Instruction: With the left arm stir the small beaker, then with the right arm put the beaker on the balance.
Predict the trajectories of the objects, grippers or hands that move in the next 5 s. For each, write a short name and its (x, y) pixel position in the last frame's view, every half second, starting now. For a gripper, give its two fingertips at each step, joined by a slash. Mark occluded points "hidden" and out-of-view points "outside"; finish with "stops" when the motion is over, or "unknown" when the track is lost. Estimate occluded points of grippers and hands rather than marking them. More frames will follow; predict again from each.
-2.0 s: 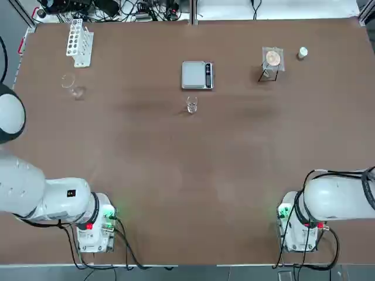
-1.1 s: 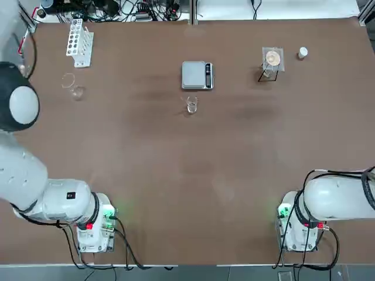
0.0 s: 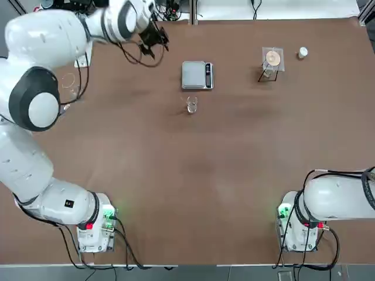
left gripper: (154, 58)/(168, 50) (166, 80)/(178, 73) (172, 90)/(183, 84) (178, 100)/(187, 95) (179, 102)/(186, 99) (180, 102)/(186, 100) (181, 102)/(185, 100) (182, 101)/(186, 99) stops

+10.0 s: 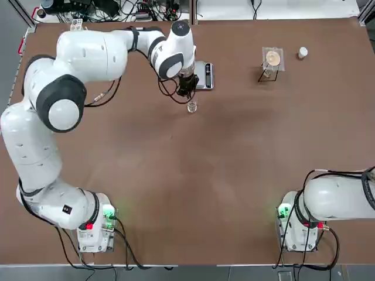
left gripper: (188, 98)/(190, 97) (189, 97)/(191, 97) (189, 97)/(191, 96) (190, 97)/(192, 96) (190, 97)/(193, 96) (191, 97)/(193, 96) (192, 96)/(194, 96) (192, 94)/(194, 93) (191, 94)/(193, 94) (192, 93)/(194, 93) (191, 90)/(193, 89)

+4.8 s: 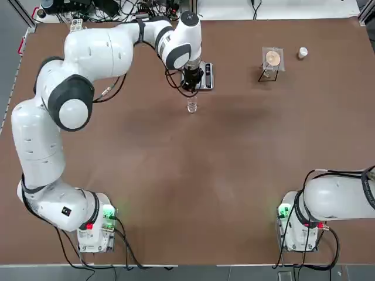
glass stirring rod: (193, 96) (192, 92) (191, 88) (186, 79) (155, 60) (109, 58) (77, 66) (61, 73) (62, 76) (63, 78) (65, 81)
left gripper: (192, 92)/(194, 91) (190, 87)/(193, 87) (189, 83)/(191, 82) (184, 73)/(186, 73) (151, 54)/(153, 53) (104, 52)/(106, 51) (69, 57)/(71, 56) (51, 64)/(54, 62) (52, 67)/(55, 66) (53, 71)/(55, 69) (55, 74)/(57, 72)
right gripper: outside outside outside outside (315, 6)/(337, 1) (300, 12)/(317, 4) (279, 21)/(290, 12) (254, 31)/(261, 19) (230, 44)/(238, 29) (218, 59)/(225, 43) (216, 73)/(220, 56)

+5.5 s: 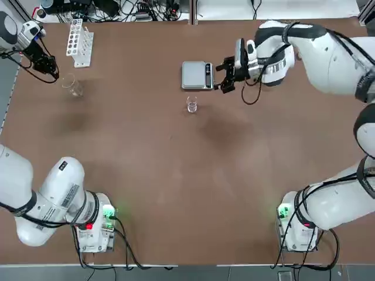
left gripper: (56, 78)/(59, 76) (59, 78)/(61, 76) (61, 78)/(63, 76) (63, 78)/(65, 77) (63, 78)/(66, 77) (62, 79)/(65, 77) (60, 80)/(64, 77) (57, 77)/(62, 73) (53, 57)/(59, 55) (49, 37)/(57, 37) (47, 25)/(55, 26)
right gripper: (214, 87)/(216, 68) (212, 92)/(215, 74) (211, 92)/(214, 75) (209, 94)/(213, 78) (204, 102)/(207, 87) (201, 110)/(204, 94) (199, 114)/(202, 98) (198, 113)/(201, 97) (196, 113)/(199, 97) (194, 114)/(198, 98) (193, 114)/(196, 98)

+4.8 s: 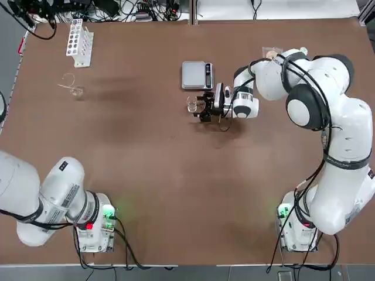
small glass beaker: (192, 105) (192, 105) (192, 105) (192, 105) (194, 95) (197, 81) (198, 70) stops
right gripper: (193, 114)/(197, 98) (192, 113)/(195, 99) (190, 111)/(193, 99) (189, 109)/(191, 99) (191, 100)/(193, 90) (193, 85)/(196, 75) (194, 74)/(198, 64) (193, 76)/(197, 65) (192, 74)/(196, 63) (192, 75)/(197, 62) (192, 76)/(198, 61)

